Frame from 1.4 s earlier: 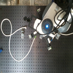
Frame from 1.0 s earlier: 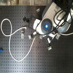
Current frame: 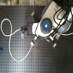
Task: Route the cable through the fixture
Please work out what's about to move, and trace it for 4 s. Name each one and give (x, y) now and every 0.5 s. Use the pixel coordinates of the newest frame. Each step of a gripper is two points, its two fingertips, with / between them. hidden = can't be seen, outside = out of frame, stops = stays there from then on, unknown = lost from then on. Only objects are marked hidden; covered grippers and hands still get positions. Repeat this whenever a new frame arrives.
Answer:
robot gripper: (38, 31)/(38, 32) (38, 31)/(38, 32) (38, 31)/(39, 32) (38, 32)/(38, 33) (37, 33)/(38, 33) (37, 33)/(38, 34) (36, 33)/(37, 33) (35, 33)/(36, 33) (34, 33)/(35, 34)

